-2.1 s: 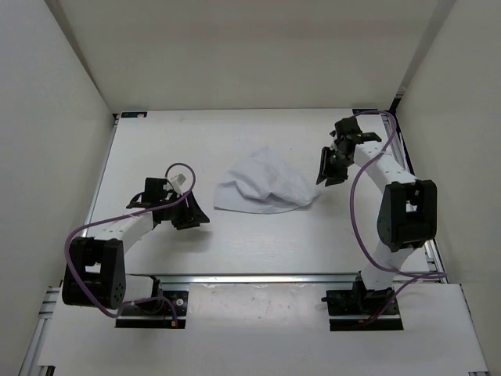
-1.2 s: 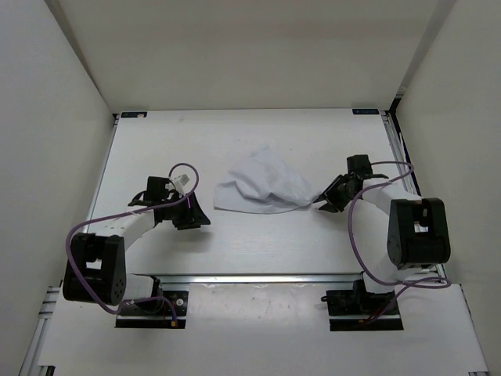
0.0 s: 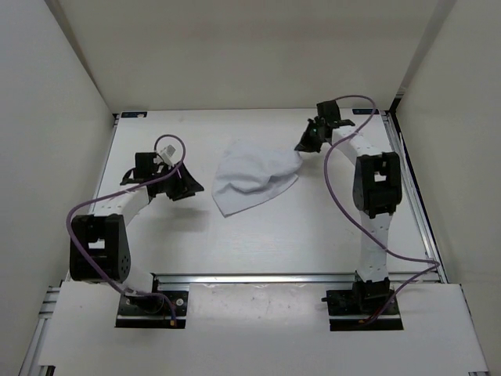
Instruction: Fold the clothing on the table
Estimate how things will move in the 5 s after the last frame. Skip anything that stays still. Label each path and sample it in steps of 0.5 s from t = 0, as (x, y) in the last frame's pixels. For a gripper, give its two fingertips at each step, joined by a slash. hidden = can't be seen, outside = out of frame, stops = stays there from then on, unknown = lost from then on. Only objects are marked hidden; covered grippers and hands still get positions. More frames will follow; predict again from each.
white skirt: (253, 174) (234, 182) (224, 187) (228, 184) (246, 169) (259, 147) (259, 149) (258, 165) (256, 161) (258, 184) (260, 207)
robot's left gripper: (194, 193)/(202, 188) (193, 171)/(200, 167) (199, 144)/(208, 142) (205, 153)/(212, 152) (219, 156)/(219, 156) (210, 97)/(210, 97) (203, 131)/(203, 131) (206, 130)/(206, 130) (202, 97)/(202, 97) (213, 184)/(213, 184) (214, 204)/(214, 204)
robot's right gripper: (296, 150)/(296, 150) (273, 168)/(273, 168) (271, 181)/(271, 181) (273, 183)/(273, 183) (282, 173)/(282, 173) (309, 107)/(309, 107) (302, 132)/(302, 132) (309, 131)/(309, 131) (314, 101)/(314, 101) (307, 182)/(307, 182) (305, 202)/(305, 202)

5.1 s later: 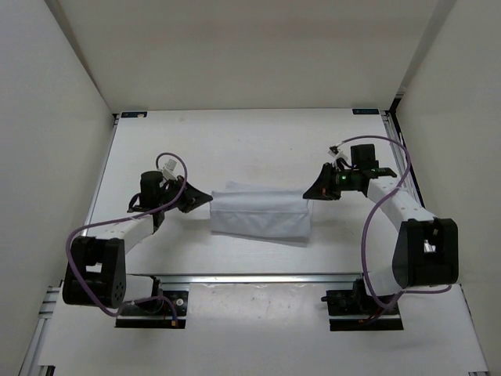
white skirt: (261, 213) (263, 205) (265, 204) (267, 200) (270, 198) (272, 197) (273, 198) (273, 198) (269, 199) (262, 202) (258, 203)
robot's left gripper: (211, 197)/(211, 197) (219, 176)/(219, 176) (225, 178)/(225, 178) (228, 173)/(228, 173) (232, 167)/(232, 167) (229, 163)/(233, 156) (229, 160)/(231, 156) (246, 173)/(246, 173) (235, 187)/(235, 187) (219, 203)/(219, 203) (218, 203)/(218, 203)
robot's right gripper: (304, 196)/(304, 196) (311, 186)/(311, 186) (313, 197)/(313, 197) (314, 191)/(314, 191) (315, 184)/(315, 184) (316, 189)/(316, 189) (323, 190)/(329, 192) (313, 201)/(321, 205) (314, 200)/(327, 208) (313, 202)/(317, 204) (291, 211)/(291, 211)

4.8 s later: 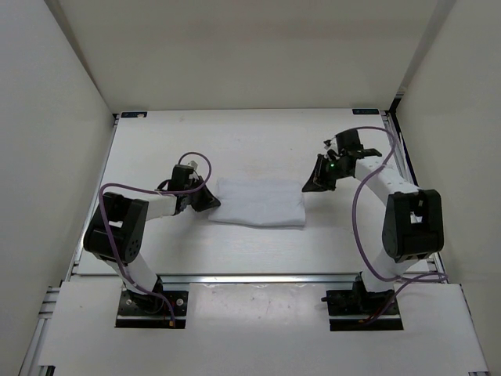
white skirt: (258, 203) (257, 204) (257, 203) (257, 203) (257, 203) (258, 203) (259, 201) (257, 196) (267, 194) (267, 197) (268, 199)
robot's left gripper: (219, 202)/(219, 202) (217, 202)/(217, 202) (217, 196)/(217, 196) (202, 187)/(208, 183) (200, 201)/(208, 196) (215, 198)/(221, 194) (219, 196)/(219, 196) (226, 180)/(226, 180) (253, 172)/(253, 172) (270, 181)/(270, 181) (283, 190)/(283, 190)
robot's right gripper: (303, 190)/(303, 190) (297, 235)/(297, 235) (299, 207)/(299, 207) (297, 200)/(303, 204) (304, 201)/(310, 204) (309, 202)/(315, 205) (310, 202)/(315, 205) (304, 202)/(308, 203) (296, 205)/(299, 206) (286, 206)/(289, 207) (285, 206)/(288, 207)

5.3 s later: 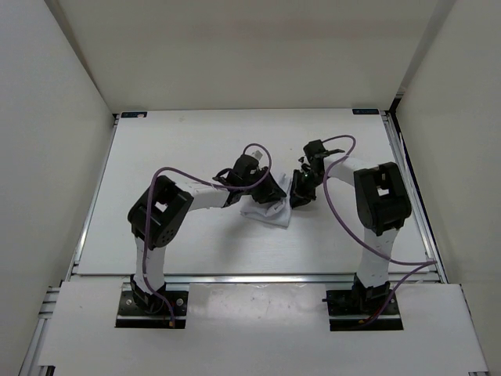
white skirt: (268, 201) (274, 201) (274, 200) (272, 199) (274, 200) (282, 202) (290, 205) (295, 208) (297, 212) (298, 212) (292, 210)
robot's left gripper: (281, 197)/(286, 195) (296, 179)/(300, 175) (242, 182)/(247, 179) (239, 186)/(243, 183) (238, 188)/(242, 185) (240, 188)/(244, 186) (256, 191)/(260, 189) (263, 199)/(266, 197) (258, 198)/(261, 196) (284, 206)/(286, 205) (274, 216)/(277, 215)
robot's right gripper: (288, 206)/(291, 207) (317, 209)/(320, 211) (285, 190)/(293, 193) (287, 194)/(294, 197) (289, 194)/(289, 194) (304, 208)/(304, 208) (312, 210)/(316, 212) (301, 204)/(301, 204) (305, 241)/(305, 241) (316, 207)/(316, 207) (332, 202)/(332, 202)

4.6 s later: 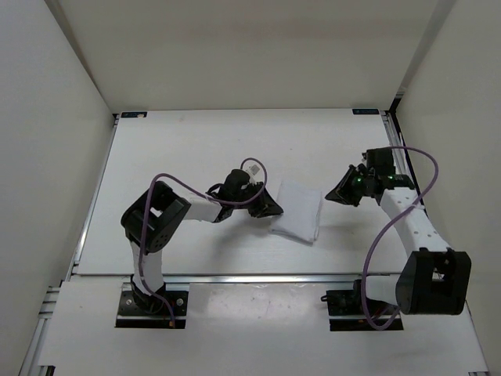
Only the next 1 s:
white skirt: (298, 211) (290, 209) (262, 204)
robot's left gripper: (281, 212)/(283, 211) (267, 212)/(269, 211) (236, 199)/(242, 196)
robot's right gripper: (326, 197)/(326, 197) (335, 202)/(335, 202) (330, 203)/(331, 203)

